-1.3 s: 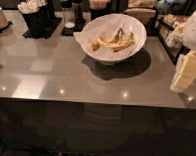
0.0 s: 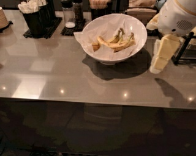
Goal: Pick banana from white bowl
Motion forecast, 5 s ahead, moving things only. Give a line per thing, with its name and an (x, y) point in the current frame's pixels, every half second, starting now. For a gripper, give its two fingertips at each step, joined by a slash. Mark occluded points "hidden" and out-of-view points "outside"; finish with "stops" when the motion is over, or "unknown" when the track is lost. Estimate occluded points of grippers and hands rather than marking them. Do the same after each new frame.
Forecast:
robot gripper: (155, 71)/(148, 27) (154, 69)/(148, 25) (147, 64)/(145, 22) (140, 53)/(137, 14) (133, 43)/(130, 6) (127, 41)/(124, 10) (121, 38)/(119, 14) (115, 39)/(114, 18) (112, 44)/(112, 24) (112, 49)/(113, 33) (112, 52)/(112, 38)

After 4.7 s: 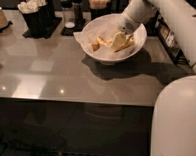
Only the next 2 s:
spotted yellow banana: (115, 44) (114, 45) (112, 45) (114, 45) (126, 43)
robot gripper: (112, 51)/(113, 35) (112, 52)/(112, 39) (111, 54)/(111, 42) (115, 53)/(115, 43) (126, 52)/(126, 41)

